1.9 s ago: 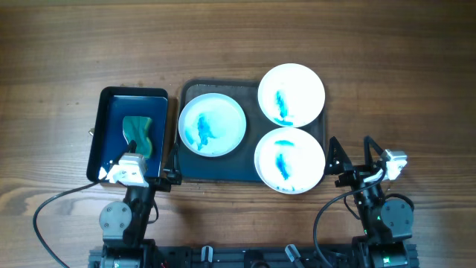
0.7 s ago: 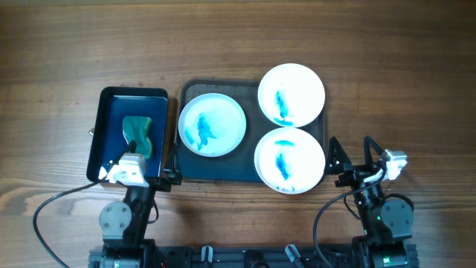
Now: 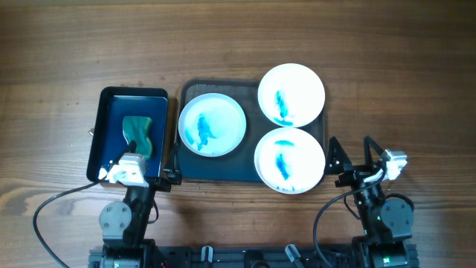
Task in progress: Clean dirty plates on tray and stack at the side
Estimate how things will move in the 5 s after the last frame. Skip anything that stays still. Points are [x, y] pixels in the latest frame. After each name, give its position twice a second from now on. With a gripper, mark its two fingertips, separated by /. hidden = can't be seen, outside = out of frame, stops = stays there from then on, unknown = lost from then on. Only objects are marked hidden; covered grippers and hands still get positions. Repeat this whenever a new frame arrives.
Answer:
robot's left gripper: [135, 141]/[173, 144] [135, 141]/[173, 144] [135, 141]/[173, 144] [135, 141]/[173, 144] [135, 141]/[173, 144] [135, 141]/[173, 144] [135, 141]/[173, 144] [135, 141]/[173, 144] [135, 141]/[173, 144] [132, 142]/[170, 143] [128, 118]/[169, 113]
robot's right gripper: [333, 138]/[365, 137] [333, 138]/[365, 137] [333, 138]/[365, 137] [333, 138]/[365, 137] [333, 138]/[365, 137] [333, 138]/[365, 137] [333, 138]/[365, 137] [333, 138]/[365, 137] [333, 138]/[365, 137] [326, 140]/[357, 136] [303, 97]/[336, 101]

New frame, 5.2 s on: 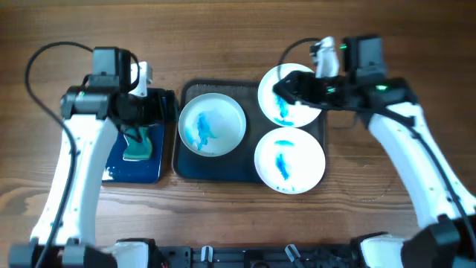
pale blue plate: [212, 124] [212, 124] [211, 124] [211, 124] [211, 124] [211, 123] [213, 113] [214, 118] stops
green sponge: [138, 138] [138, 138] [138, 138] [138, 143] [172, 133] [203, 124] [215, 124] [206, 127] [213, 114] [213, 113] [200, 114]
robot's left gripper: [141, 116]/[178, 110] [134, 112]/[172, 106] [114, 132]/[143, 121] [135, 139]/[144, 135] [164, 108]/[164, 108] [201, 116]/[201, 116] [218, 119]/[218, 119] [208, 119]/[208, 119] [221, 101]/[221, 101] [218, 127]/[218, 127] [197, 104]/[197, 104]
robot's right gripper: [274, 89]/[297, 93] [241, 116]/[250, 116] [243, 118]/[244, 118] [243, 118]/[244, 118] [242, 118]/[242, 118] [243, 124]/[243, 124] stops

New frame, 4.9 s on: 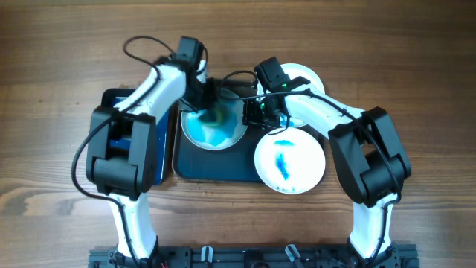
pale blue plate: [214, 119] [220, 131] [225, 101] [220, 109] [277, 99] [333, 102] [361, 131] stops
white plate: [289, 160] [289, 160] [289, 160] [289, 160] [289, 160] [289, 160] [289, 160] [289, 160] [289, 160] [268, 165] [249, 152]
green sponge: [211, 115] [158, 112] [146, 110] [146, 110] [156, 108] [166, 106] [170, 106] [170, 108] [170, 108] [170, 107] [173, 110]
robot's left gripper: [213, 105]/[213, 105] [157, 100]/[158, 100] [142, 98]/[142, 98] [142, 98]/[142, 98] [148, 97]/[148, 97] [169, 92]/[169, 92] stops
robot's right gripper: [246, 123]/[246, 123] [253, 128]/[254, 128] [251, 98]/[252, 98] [238, 87]/[238, 86] [272, 95]/[272, 95] [389, 127]/[389, 127] [382, 140]/[391, 148] [321, 153]/[331, 156] [323, 168]/[329, 170] [302, 169]/[302, 169] [258, 145]/[258, 145]

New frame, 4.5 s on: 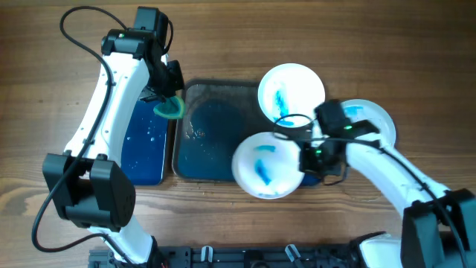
white plate: [268, 165] [249, 152] [231, 139] [223, 133] [222, 133] [222, 132] [221, 135] [220, 134] [222, 135] [232, 134] [240, 131]
green sponge: [170, 107] [173, 110] [177, 112] [187, 116] [202, 122] [216, 127] [217, 142] [233, 127] [213, 142] [196, 124] [183, 109]
robot's left gripper: [170, 93]/[170, 93] [170, 91]/[170, 91] [171, 92]/[171, 92] [208, 121]/[208, 121] [224, 133]/[224, 133] [209, 114]/[209, 114] [227, 141]/[227, 141] [222, 115]/[222, 115] [233, 143]/[234, 143] [194, 95]/[195, 95] [184, 96]/[184, 96]
robot's right gripper: [302, 169]/[302, 169] [258, 145]/[258, 145] [256, 135]/[262, 137] [256, 136]/[256, 136] [256, 136]/[256, 136] [255, 136]/[255, 136] [254, 137]/[254, 137] [253, 136]/[254, 136] [253, 137]/[254, 137] [253, 139]/[253, 139] [278, 131]/[278, 131]

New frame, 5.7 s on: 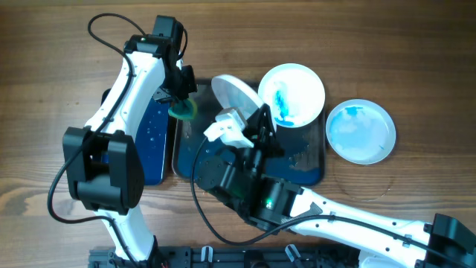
white plate: [244, 108] [245, 114] [252, 122] [309, 117] [354, 129] [363, 135] [362, 133] stops
white plate: [292, 95] [292, 95] [292, 95] [292, 95] [292, 95] [292, 95] [292, 95] [290, 97] [278, 107] [268, 115] [265, 113]
green sponge: [183, 109] [183, 109] [183, 109] [183, 109] [183, 109] [183, 109] [183, 109] [183, 109] [183, 109] [184, 108] [193, 107]
robot's left gripper: [184, 96]/[184, 96] [184, 96]/[184, 96] [184, 96]/[184, 96] [184, 96]/[184, 96] [185, 96]/[185, 96] [185, 96]/[185, 96] [185, 96]/[185, 96] [185, 96]/[185, 96] [185, 96]/[185, 96] [185, 96]/[185, 96] [195, 95]/[195, 95]
robot's right gripper: [266, 105]/[266, 105] [267, 118]/[268, 118] [287, 115]/[287, 115] [354, 124]/[354, 124] [386, 152]/[386, 152] [375, 139]/[389, 150] [319, 89]/[334, 93] [307, 112]/[313, 115] [267, 136]/[274, 137] [276, 113]/[285, 113] [296, 110]/[298, 110]

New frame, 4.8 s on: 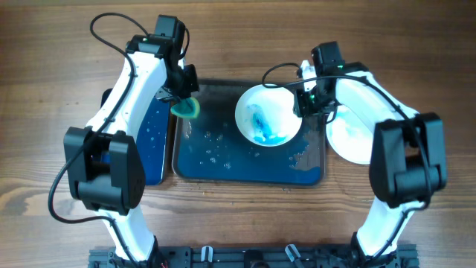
white plate: [269, 115] [260, 112] [239, 122] [238, 127] [238, 125] [239, 122] [239, 119] [237, 123] [240, 116] [242, 123] [271, 129]
green sponge: [185, 107] [205, 106] [224, 118] [237, 135] [234, 130] [230, 125] [226, 121] [226, 131] [235, 124] [216, 118] [202, 109]
robot's left gripper: [187, 95]/[187, 95] [208, 92]/[208, 92] [229, 107]/[229, 107] [246, 129]/[246, 129] [225, 112]/[225, 112] [239, 126]/[239, 126] [219, 112]/[219, 112] [232, 129]/[233, 129] [237, 104]/[238, 104] [210, 110]/[210, 110] [199, 96]/[199, 96]
robot's right gripper: [295, 111]/[307, 110] [291, 116]/[291, 116] [270, 131]/[270, 131] [269, 131]/[270, 131] [268, 130]/[269, 130] [269, 130]/[270, 131] [270, 129]/[270, 129] [268, 130]/[268, 130] [270, 127]/[271, 127] [268, 129]/[268, 129] [304, 125]/[305, 125]

